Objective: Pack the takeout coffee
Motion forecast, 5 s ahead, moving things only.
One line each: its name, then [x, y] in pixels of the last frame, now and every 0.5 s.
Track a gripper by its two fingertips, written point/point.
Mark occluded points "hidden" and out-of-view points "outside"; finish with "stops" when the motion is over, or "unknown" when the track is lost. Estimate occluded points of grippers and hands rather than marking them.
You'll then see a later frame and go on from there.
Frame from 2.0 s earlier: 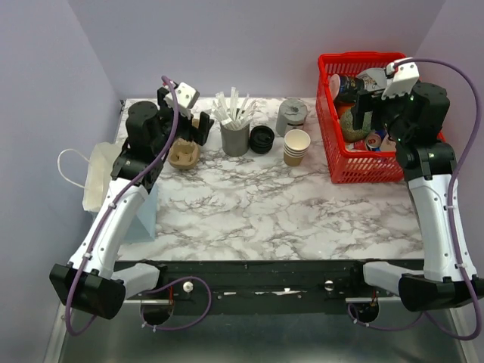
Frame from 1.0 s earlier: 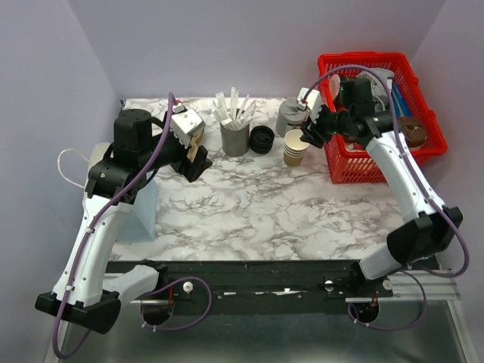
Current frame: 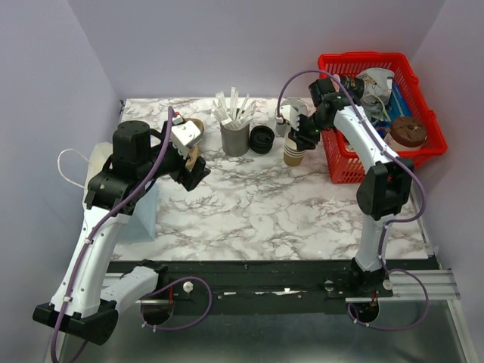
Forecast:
brown paper cup: [296, 144] [296, 144] [296, 144] [296, 144] [296, 144] [298, 141] [292, 137] [259, 152] [245, 179] [244, 184] [246, 187]
robot's right gripper: [298, 150]/[299, 141] [299, 153]/[299, 147] [300, 153]/[300, 151] [299, 154]/[299, 150] [299, 153]/[299, 150] [299, 150]/[299, 150] [299, 137]/[299, 137] [264, 160]/[264, 160] [248, 185]/[248, 185] [248, 190]/[248, 190] [252, 204]/[248, 194]

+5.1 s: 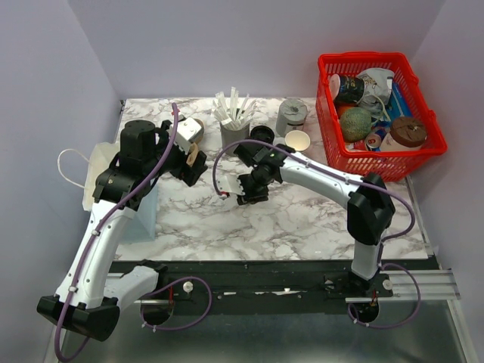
black cup lid: [262, 137] [262, 137] [262, 137] [262, 137] [262, 137] [262, 137] [262, 137] [262, 134] [264, 134] [264, 151] [262, 167]
robot's left gripper: [185, 146]/[207, 166] [196, 156]/[215, 176] [196, 160]/[215, 178] [196, 158]/[214, 175] [195, 157]/[214, 174] [195, 156]/[214, 174] [195, 156]/[214, 174] [195, 155]/[214, 173] [199, 151]/[215, 173] [235, 153]/[236, 178] [257, 165]/[253, 187]
robot's right gripper: [252, 203]/[248, 192] [267, 151]/[267, 135] [264, 147]/[263, 134] [262, 151]/[261, 139] [263, 149]/[262, 140] [261, 150]/[259, 141] [260, 146]/[259, 143] [261, 146]/[261, 144] [264, 144]/[264, 142] [268, 166]/[267, 165] [267, 178]/[266, 176]

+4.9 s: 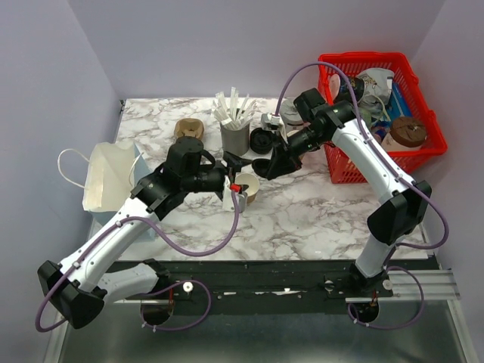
black cup lid: [262, 167] [262, 168] [261, 169] [262, 170] [262, 174] [253, 169] [250, 183] [248, 180] [246, 179] stops
robot's left gripper: [253, 163]/[249, 186] [269, 176]/[267, 184] [262, 172]/[259, 186] [261, 170]/[260, 180] [260, 174]/[260, 179] [242, 166]/[245, 169] [243, 182]/[244, 182] [241, 181]/[242, 181] [240, 179]/[242, 178] [238, 180]/[240, 179] [233, 180]/[238, 179]
robot's right gripper: [267, 177]/[266, 176] [267, 179]/[266, 178] [266, 179]/[266, 178] [267, 181]/[267, 179] [269, 182]/[266, 172] [276, 155]/[278, 137] [266, 165]/[271, 153] [260, 169]/[268, 160] [255, 173]/[264, 166] [252, 174]/[261, 167] [251, 175]/[261, 169]

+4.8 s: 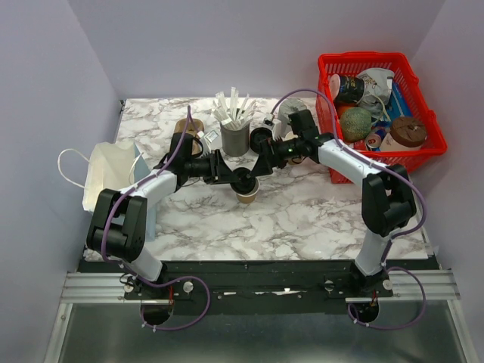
robot's right gripper: [251, 175]/[261, 169] [251, 175]/[261, 169] [251, 175]/[262, 168] [252, 175]/[263, 168] [253, 176]/[264, 170] [254, 180]/[265, 174] [253, 184]/[264, 178] [252, 187]/[261, 182] [251, 187]/[259, 184] stops

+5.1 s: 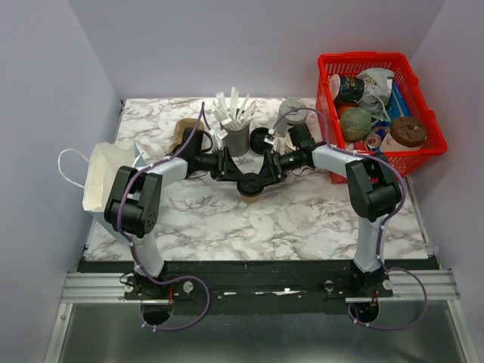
robot's left gripper: [240, 179]/[245, 178] [232, 168]/[244, 169] [210, 147]/[224, 156] [188, 133]/[201, 138] [186, 129]/[199, 133] [181, 127]/[192, 130] [181, 134]/[191, 136] [180, 136]/[189, 138] stops
robot's right gripper: [254, 186]/[260, 187] [257, 179]/[264, 172] [265, 168]/[274, 156] [284, 155]/[296, 134] [293, 157]/[306, 135] [299, 160]/[313, 137] stops

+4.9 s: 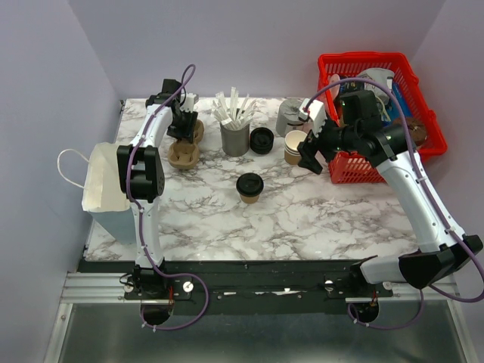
brown pulp cup carrier: [186, 143] [185, 141] [182, 136] [176, 130] [175, 131] [179, 140] [178, 142] [179, 144] [195, 160] [218, 175] [255, 188]
brown pulp cup carrier: [186, 145] [185, 144] [182, 138] [176, 132] [175, 133] [179, 142] [180, 155] [180, 164] stops
robot's left gripper: [181, 140]/[191, 142] [182, 141]/[190, 142] [180, 128]/[188, 131] [175, 125]/[183, 128] [174, 132]/[181, 134] [174, 136]/[181, 140] [168, 134]/[175, 138] [171, 133]/[177, 136] [186, 139]/[192, 142] [226, 180]/[229, 188] [300, 201]/[304, 209]
robot's right gripper: [299, 163]/[311, 140] [299, 163]/[311, 140] [297, 164]/[309, 141] [296, 165]/[308, 143] [296, 166]/[308, 143] [296, 166]/[308, 143] [294, 167]/[305, 145] [294, 168]/[305, 145] [295, 167]/[306, 145] [319, 137]/[344, 116] [374, 101]/[414, 96]

